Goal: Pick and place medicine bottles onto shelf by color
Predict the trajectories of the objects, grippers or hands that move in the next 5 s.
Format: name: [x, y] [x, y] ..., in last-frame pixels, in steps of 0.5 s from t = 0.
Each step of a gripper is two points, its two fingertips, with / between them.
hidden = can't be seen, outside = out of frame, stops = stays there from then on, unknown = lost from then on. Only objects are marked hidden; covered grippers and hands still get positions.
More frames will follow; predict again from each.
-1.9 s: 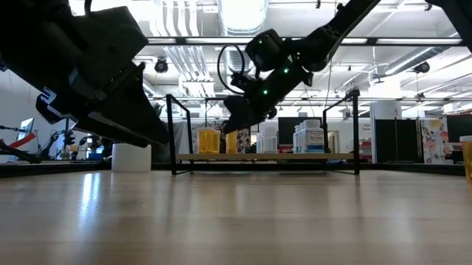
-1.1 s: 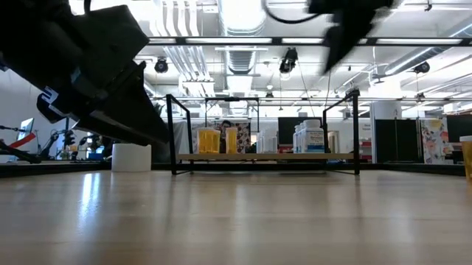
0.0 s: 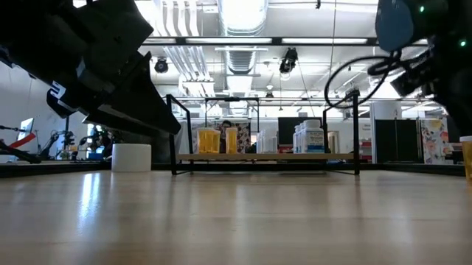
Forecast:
large amber pill bottle: [471, 159] [471, 158] hidden hidden hidden [435, 162] [411, 165] [388, 167] [367, 166] [366, 166] [340, 157]
robot's right gripper: outside/[471, 132] outside [461, 147]/[444, 149] [447, 117]/[429, 117] outside outside/[456, 140] outside/[448, 144] outside/[426, 168] [400, 144]/[358, 133] [371, 176]/[343, 162] [335, 173]/[323, 168]

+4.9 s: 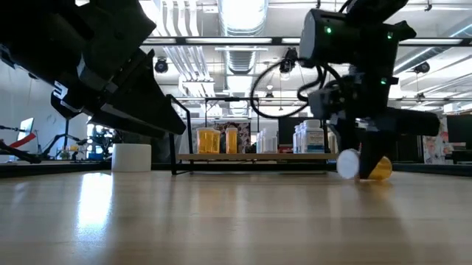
large amber pill bottle: [364, 166] [272, 134] [268, 139] [267, 151] [265, 158] stops
robot's left gripper: [161, 131]/[179, 127] [169, 83]/[185, 72] [255, 57]/[274, 43] [255, 114]/[273, 109] [268, 127]/[274, 125] [271, 133]/[272, 132] [280, 105]/[281, 104] [277, 131]/[277, 131] [280, 47]/[280, 46] [204, 32]/[204, 32] [189, 97]/[190, 95]
robot's right gripper: [362, 175]/[347, 168] [259, 119]/[254, 123] [262, 103]/[255, 112] [260, 144]/[253, 151] [263, 154]/[256, 157] [299, 184]/[279, 182] [332, 188]/[318, 184] [338, 191]/[325, 187] [339, 189]/[327, 185] [370, 168]/[355, 168] [361, 159]/[345, 160]

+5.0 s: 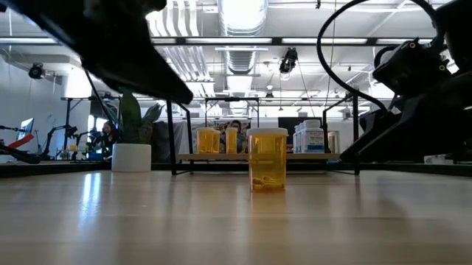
large amber pill bottle: [267, 160] [267, 160] [267, 160] [267, 160] [258, 148] [224, 121] [205, 116] [209, 120] [217, 115] [219, 122] [216, 134]
robot's left gripper: [189, 97]/[190, 95] [183, 145]/[184, 144] [243, 158]/[261, 162] [268, 143]/[291, 144] [270, 129]/[285, 128] [232, 104]/[245, 105] [203, 104]/[216, 104] [204, 113]/[218, 114] [217, 98]/[231, 98] [214, 100]/[229, 100] [213, 112]/[228, 115]
robot's right gripper: [361, 159]/[345, 160] [360, 166]/[344, 166] stops

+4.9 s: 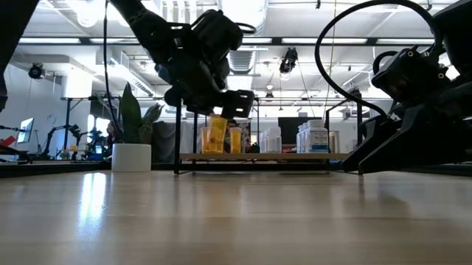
small amber pill bottle: [236, 141] [236, 141] [236, 141] [235, 141] [235, 141] [235, 141] [235, 141] [235, 141] [235, 148] [236, 157] [239, 161]
small amber pill bottle: hidden hidden hidden [233, 141] [228, 147] stops
robot's left gripper: [214, 112]/[229, 114] [212, 115]/[226, 119] [209, 117]/[227, 123] [210, 92]/[228, 96] [231, 60]/[249, 60] [155, 132]/[171, 136] [121, 154]/[137, 161] [130, 140]/[147, 146] stops
robot's right gripper: [362, 169]/[346, 168] [362, 169]/[346, 168] [362, 169]/[346, 168] [362, 169]/[346, 168] [369, 175]/[355, 176] [317, 122]/[311, 121] [235, 111]/[238, 109] [232, 134]/[234, 134] [237, 133]/[237, 133] [241, 140]/[238, 143] [247, 158]/[242, 160]

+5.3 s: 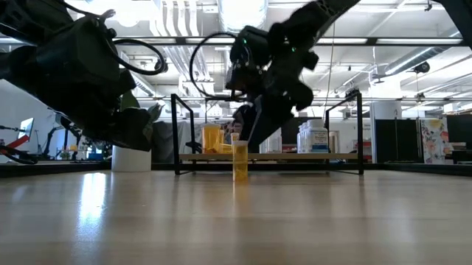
small amber pill bottle: [227, 149] [227, 149] [231, 145] [235, 142] [240, 132] [254, 99] [268, 59] [268, 62] [268, 66] [265, 79] [252, 121]
robot's left gripper: [132, 139]/[149, 145] [132, 139]/[149, 145] [133, 139]/[150, 144] [133, 139]/[150, 144] [133, 139]/[151, 143] [172, 113]/[185, 121] [244, 49]/[250, 39] [262, 60]/[271, 50] [266, 56]/[270, 51] [267, 62]/[269, 59] [253, 114]/[256, 114]
robot's right gripper: [252, 148]/[241, 152] [241, 125]/[236, 121] [233, 140]/[230, 137] [237, 151]/[234, 150] [252, 134]/[250, 134] [264, 104]/[262, 106] [273, 70]/[270, 73] [272, 73]/[269, 76] [272, 73]/[269, 76] [277, 102]/[275, 105] [290, 123]/[290, 122]

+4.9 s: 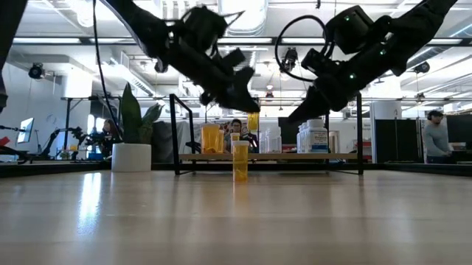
small amber pill bottle: [240, 161] [240, 161] [240, 161] [240, 161] [240, 161] [240, 161] [240, 161] [240, 157] [236, 136] [233, 114] [235, 130]
small amber pill bottle: [253, 116] [248, 138] [249, 138] [245, 115] [222, 116] [193, 154] [198, 165] [202, 179] stops
robot's left gripper: [254, 108]/[257, 107] [247, 132]/[251, 132] [248, 129]/[253, 129] [257, 98]/[261, 97] [207, 98]/[210, 95] [198, 151]/[200, 150] [196, 155]/[199, 154] [144, 175]/[147, 179] [146, 174]/[149, 179] [147, 173]/[151, 178] [149, 171]/[154, 175]
robot's right gripper: [287, 121]/[288, 120] [291, 121]/[291, 120] [292, 122]/[292, 121] [292, 123]/[292, 122] [298, 124]/[295, 125] [295, 118]/[291, 120] [278, 121]/[271, 123] [246, 143]/[242, 143] [240, 148]/[236, 148] [235, 106]/[234, 105] [235, 119]/[236, 118]

